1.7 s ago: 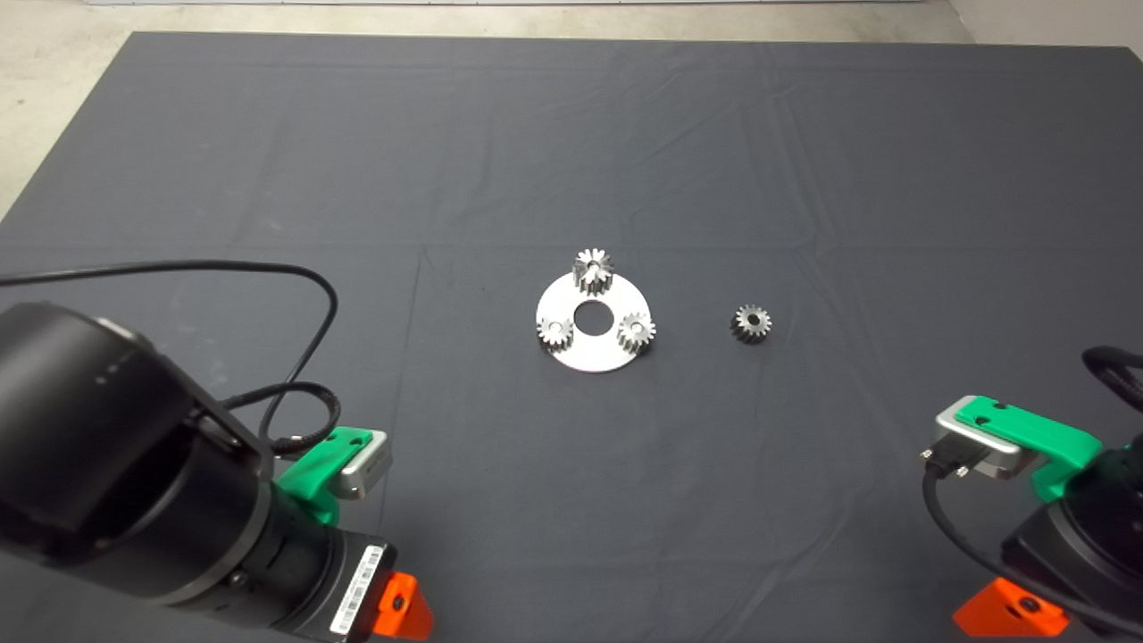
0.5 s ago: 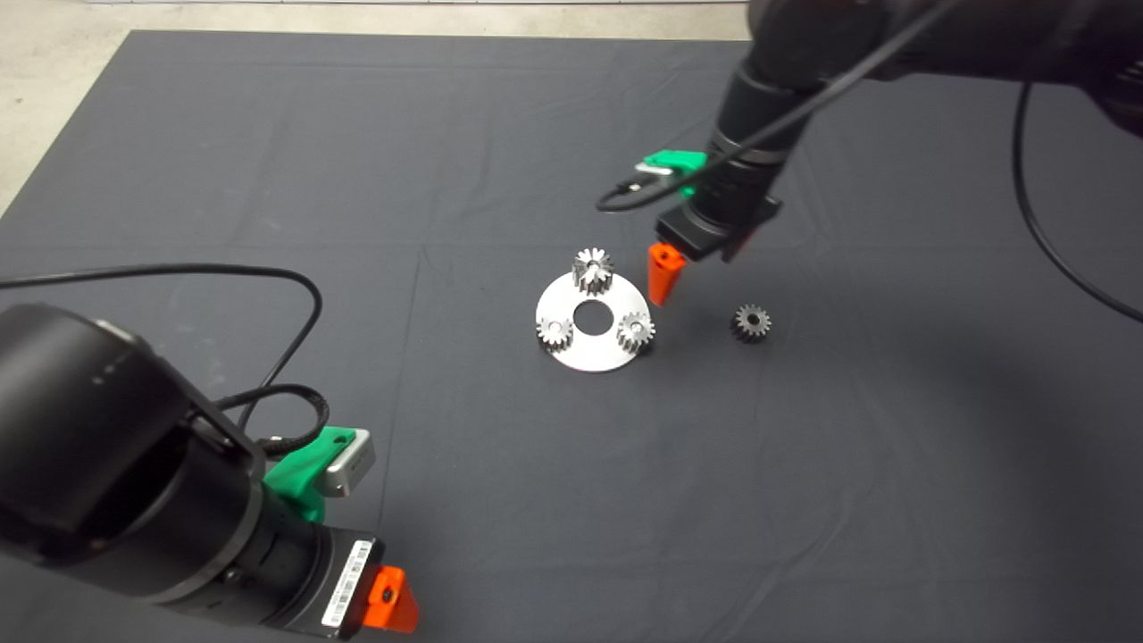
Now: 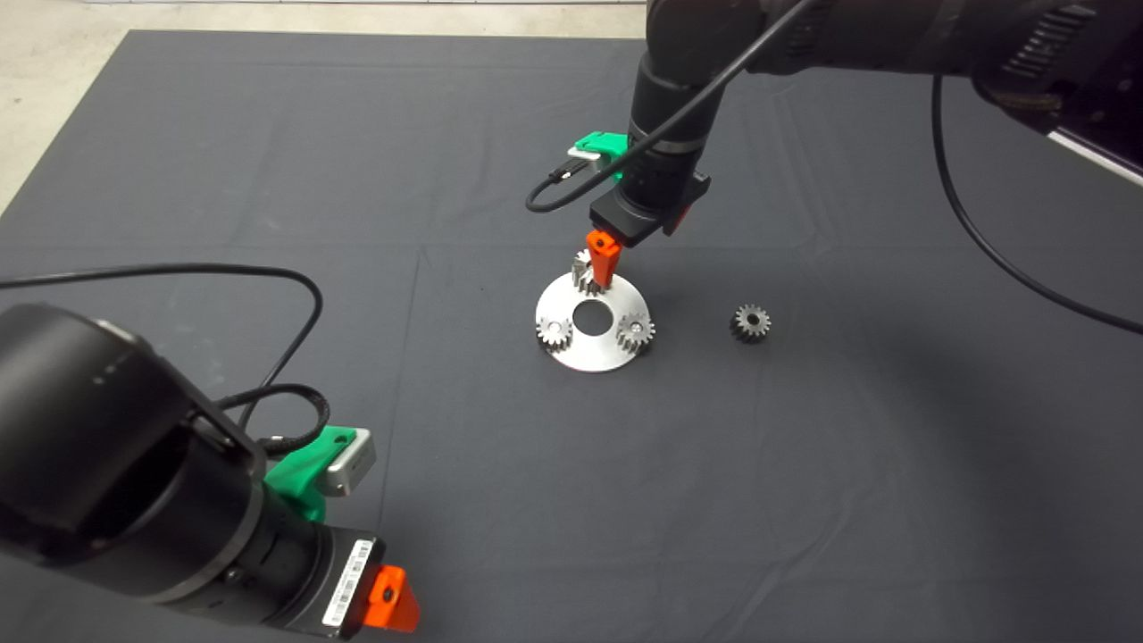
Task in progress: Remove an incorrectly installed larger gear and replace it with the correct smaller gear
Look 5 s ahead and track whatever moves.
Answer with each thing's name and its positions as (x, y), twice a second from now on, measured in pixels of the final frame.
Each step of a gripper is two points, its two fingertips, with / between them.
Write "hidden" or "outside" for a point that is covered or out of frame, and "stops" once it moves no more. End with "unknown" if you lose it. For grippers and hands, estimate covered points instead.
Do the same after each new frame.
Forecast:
robot's right gripper: (605, 280)/(664, 236) (595, 275)/(653, 229) (596, 275)/(652, 229) (595, 275)/(653, 230) (593, 277)/(654, 234) (586, 276)/(647, 237) (574, 279)/(637, 246) (570, 273)/(633, 239) (565, 288)/(627, 255) (566, 279)/(628, 246) (568, 277)/(630, 245)

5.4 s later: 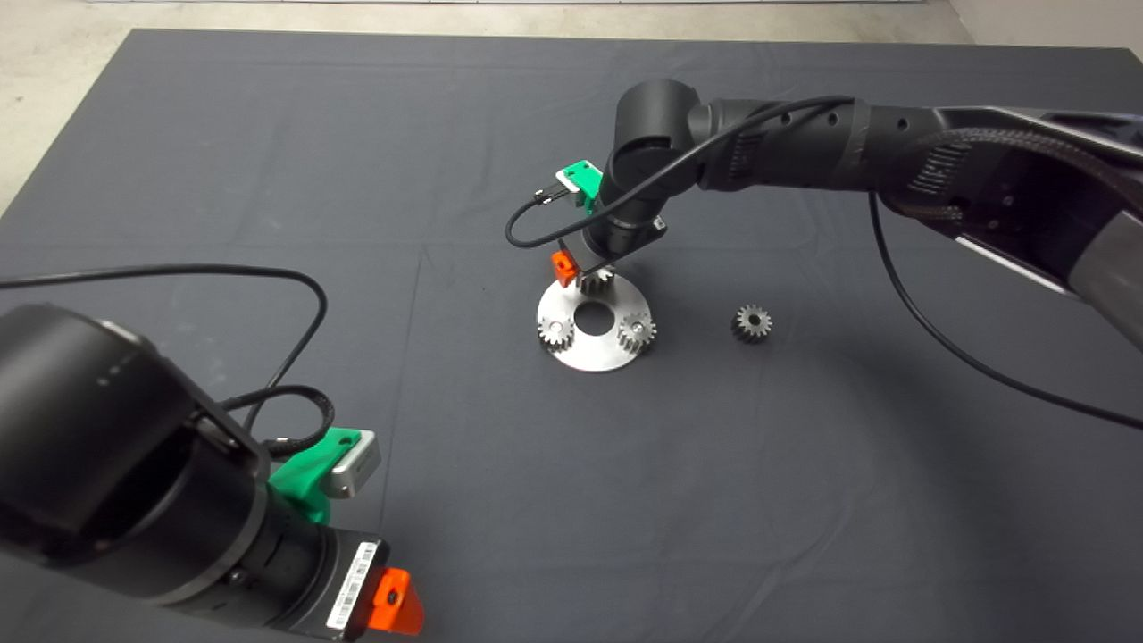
robot's right gripper: (567, 279)/(628, 248) (568, 282)/(627, 253) (571, 282)/(624, 255) (575, 280)/(621, 257) (577, 279)/(619, 259) (580, 283)/(616, 265) stops

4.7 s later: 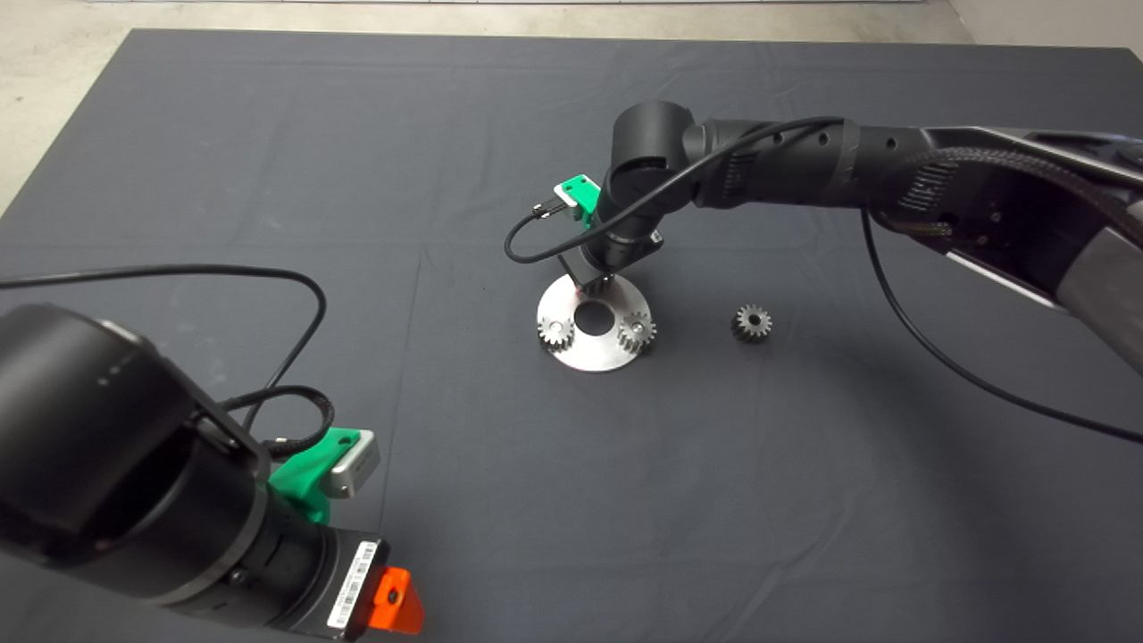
large silver gear: (595, 271) (595, 268) (595, 262) (599, 245) (651, 232) (692, 229) (729, 229) (741, 242) (737, 244) (733, 250) (730, 255)
robot's right gripper: (582, 282)/(610, 267) (582, 283)/(611, 269) (582, 273)/(611, 257) (584, 250)/(614, 234) (633, 242)/(663, 226) (684, 238)/(715, 223) (722, 235)/(755, 223) (726, 249)/(759, 239) (722, 253)/(755, 245) (717, 261)/(750, 253) (716, 262)/(749, 254)

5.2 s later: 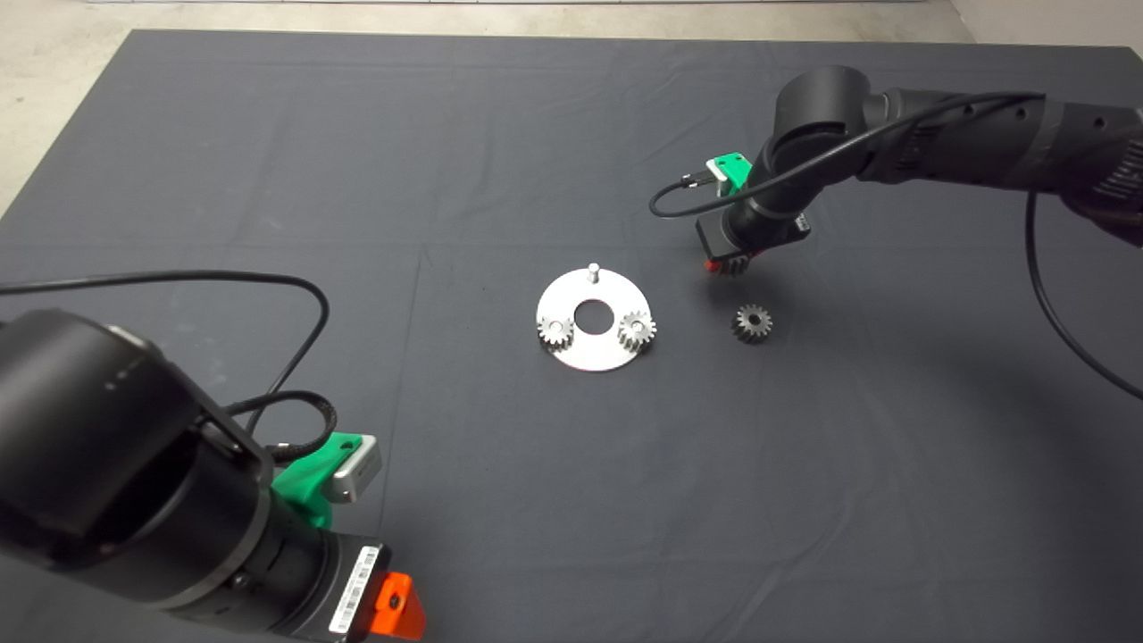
large silver gear: (730, 255) (730, 255) (729, 265) (728, 266) (726, 267) (720, 284) stops
robot's left gripper: (304, 617)/(421, 631) (304, 617)/(421, 632) (304, 617)/(421, 632) (304, 617)/(421, 632) (304, 617)/(421, 632) (304, 617)/(421, 632) (304, 617)/(421, 632) (305, 618)/(421, 632) (330, 623)/outside (320, 623)/outside (311, 619)/outside
robot's right gripper: (715, 263)/(748, 255) (715, 263)/(748, 255) (714, 275)/(746, 267) (712, 276)/(745, 268) (712, 277)/(746, 268) (702, 277)/(741, 265) (697, 289)/(740, 273) (740, 294)/(793, 276) (763, 312)/(821, 292) (770, 327)/(834, 303) (771, 324)/(839, 295)

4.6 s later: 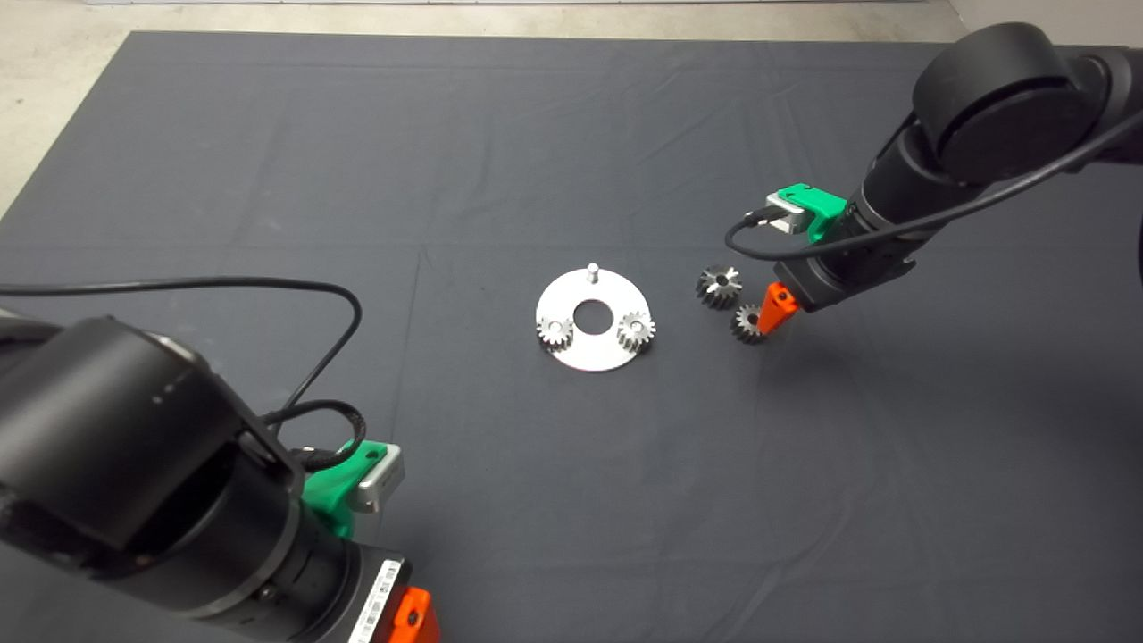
robot's right gripper: (770, 329)/(834, 304) (771, 322)/(839, 292) (771, 334)/(833, 302) (764, 356)/(821, 322) (755, 353)/(810, 314) (752, 346)/(806, 308) (745, 345)/(800, 310) (741, 344)/(793, 311) (737, 343)/(784, 313) (736, 353)/(776, 327) (736, 353)/(774, 327)

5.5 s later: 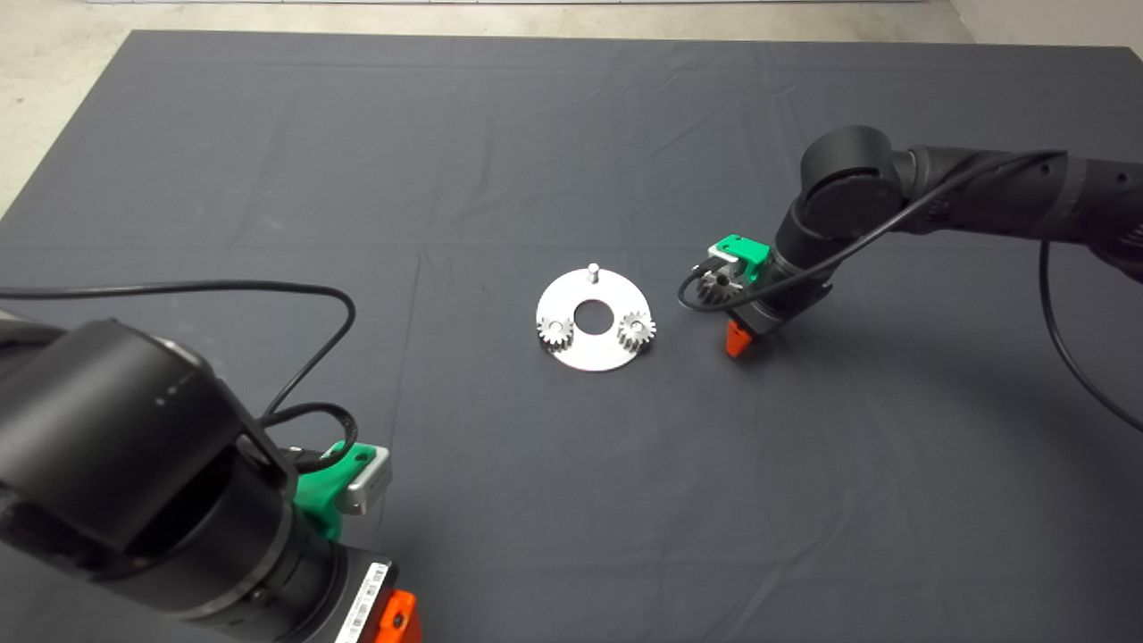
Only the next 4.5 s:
small silver gear: hidden (752, 323) (752, 323) (753, 323) (754, 322) (755, 322) (760, 301) (726, 272) (652, 245) (620, 235)
robot's right gripper: (737, 350)/(776, 325) (734, 345)/(769, 322) (737, 337)/(770, 317) (739, 334)/(766, 317) (742, 331)/(765, 317) (743, 329)/(766, 316) (747, 319)/(769, 304) (732, 276)/(755, 260) (644, 256)/(668, 242) (609, 244)/(633, 232)

